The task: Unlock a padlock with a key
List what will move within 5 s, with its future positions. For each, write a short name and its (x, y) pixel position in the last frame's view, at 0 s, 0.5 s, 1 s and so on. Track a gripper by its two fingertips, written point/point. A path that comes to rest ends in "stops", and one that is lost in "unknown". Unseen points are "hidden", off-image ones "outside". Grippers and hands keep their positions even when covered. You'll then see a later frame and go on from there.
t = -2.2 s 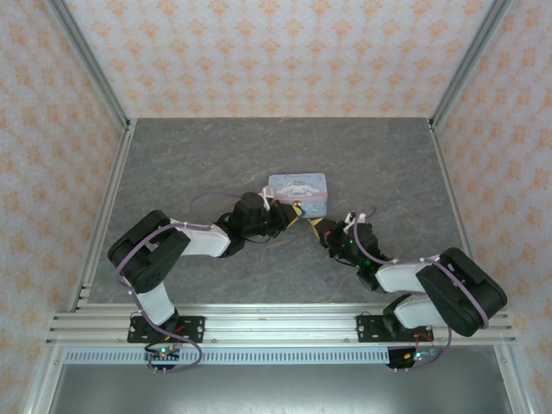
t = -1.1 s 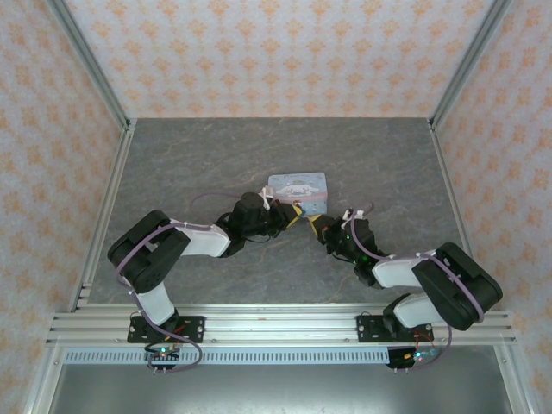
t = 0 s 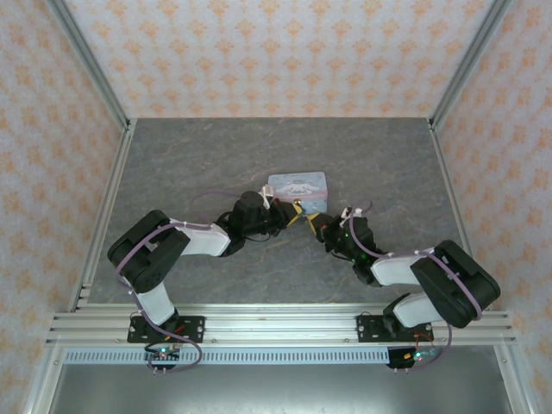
light blue and pink tin box: (298, 194) (298, 194) (297, 192) (297, 191) (297, 192) (294, 191) (291, 190) (288, 188) stops
small teal padlock: (301, 208) (301, 207) (301, 206) (300, 204) (299, 201) (297, 200) (294, 199) (291, 198) stops
small silver key: (306, 215) (306, 214) (306, 212) (306, 210) (305, 207) (303, 206) (300, 204) (298, 202) stops
robot's left gripper: (302, 213)/(302, 213) (301, 213)/(302, 213) (302, 211)/(302, 211) (302, 208)/(302, 207) (301, 205)/(301, 205) (298, 204)/(299, 203) (296, 207)/(296, 206) (294, 205)/(294, 205) stops
robot's right gripper: (306, 218)/(306, 218) (306, 217)/(306, 217) (305, 215)/(305, 215) (306, 211)/(306, 211) (304, 208)/(304, 208) (301, 207)/(301, 207) (299, 208)/(299, 208) (297, 207)/(297, 207) (298, 203)/(298, 203) stops

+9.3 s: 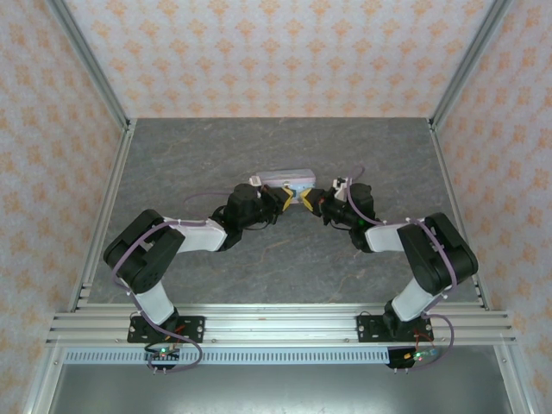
small teal padlock: (292, 191) (290, 198) (291, 195) (290, 195) (289, 195) (288, 195) (287, 195) (285, 196) (275, 207) stops
robot's left gripper: (295, 197)/(295, 196) (293, 203)/(293, 202) (294, 200)/(294, 200) (294, 196)/(294, 196) (292, 199)/(293, 198) (291, 199)/(291, 199) (290, 199)/(291, 199) (289, 200)/(289, 200) (308, 205)/(308, 205) (299, 204)/(299, 204) (273, 221)/(285, 218)

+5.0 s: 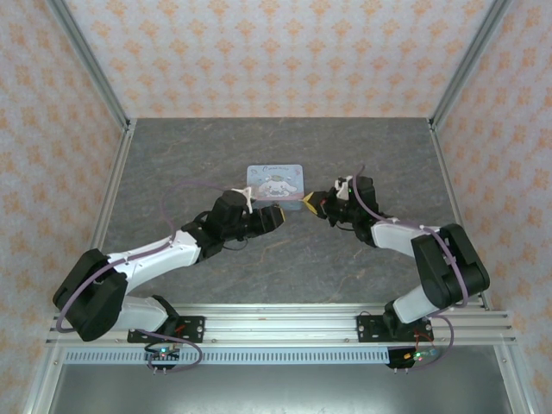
light blue and pink tin box: (275, 187) (275, 187) (277, 184) (278, 181) (281, 178) (281, 177) (282, 173) stops
small teal padlock: (275, 208) (275, 209) (276, 205) (277, 201) (278, 197) (278, 197) (278, 193) (279, 189) stops
small silver key: (301, 200) (296, 179) (294, 179) (292, 179) (292, 178) (292, 160) stops
robot's left gripper: (272, 221)/(285, 218) (264, 228)/(283, 231) (267, 217)/(285, 221) (273, 206)/(290, 211) (278, 200)/(294, 205) (279, 199)/(295, 204) (283, 196)/(299, 199) (286, 192)/(298, 190) (287, 193)/(296, 189) (289, 193)/(295, 189) (288, 193)/(291, 190)
robot's right gripper: (302, 200)/(302, 200) (296, 179)/(296, 179) (293, 181)/(293, 181) (290, 177)/(290, 177) (291, 177)/(291, 177) (293, 154)/(293, 154) stops

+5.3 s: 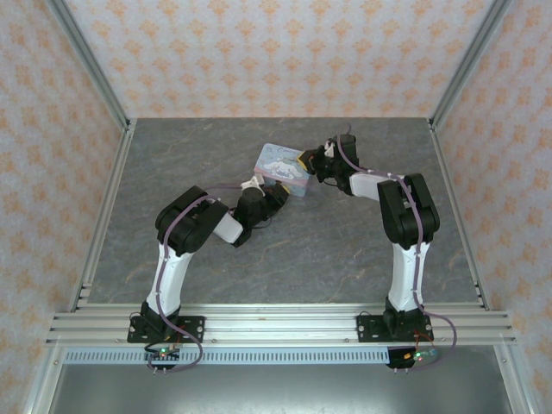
light blue and pink tin box: (284, 170) (282, 174) (284, 182) (285, 186) (285, 190) (285, 191) (285, 191) (285, 191) (284, 190) stops
small teal padlock: (279, 187) (279, 191) (281, 193) (283, 196) (284, 199) (285, 201) (285, 201) (285, 201) (284, 201) stops
small silver key: (295, 160) (300, 176) (296, 215) (296, 219) (297, 213) (295, 209) (293, 209) (291, 208) (290, 207) stops
robot's left gripper: (288, 192)/(289, 190) (289, 196)/(290, 195) (288, 201)/(289, 200) stops
robot's right gripper: (294, 158)/(294, 158) (297, 171)/(297, 171) (297, 218)/(297, 218) (291, 217)/(291, 217) (296, 213)/(296, 213) (295, 209)/(295, 209) (293, 210)/(293, 210) (291, 209)/(291, 209) (290, 208)/(290, 208) (287, 208)/(287, 208) (285, 206)/(285, 206)

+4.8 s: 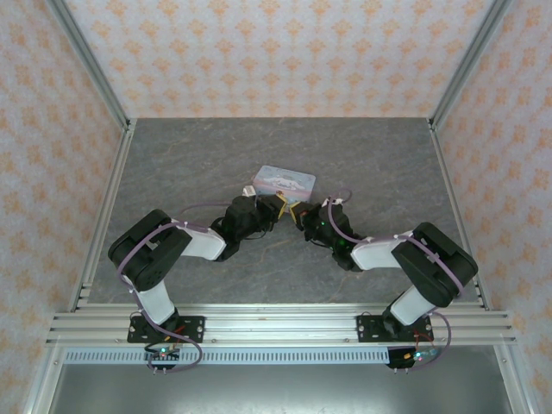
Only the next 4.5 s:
light blue and pink tin box: (283, 189) (278, 187) (274, 185) (272, 185) (272, 185) (270, 184) (270, 185) (271, 186) stops
small teal padlock: (283, 199) (279, 196) (276, 195) (274, 195) (274, 196) (273, 194) (274, 194) (276, 195) (278, 195) (280, 198)
small silver key: (288, 205) (284, 203) (281, 201) (279, 201) (279, 202) (277, 200) (277, 201) (280, 201) (281, 200) (286, 200)
robot's left gripper: (288, 204)/(289, 202) (284, 200)/(284, 199) (281, 198)/(281, 197) (281, 199)/(281, 198) (280, 200)/(281, 199) (279, 198)/(279, 196) (280, 198)/(281, 196) (282, 200)/(283, 198) stops
robot's right gripper: (286, 207)/(286, 207) (280, 203)/(280, 203) (277, 201)/(277, 201) (277, 202)/(277, 202) (278, 203)/(278, 203) (274, 200)/(274, 200) (275, 203)/(275, 203) (279, 203)/(279, 203) (281, 203)/(281, 203) (287, 200)/(287, 200)

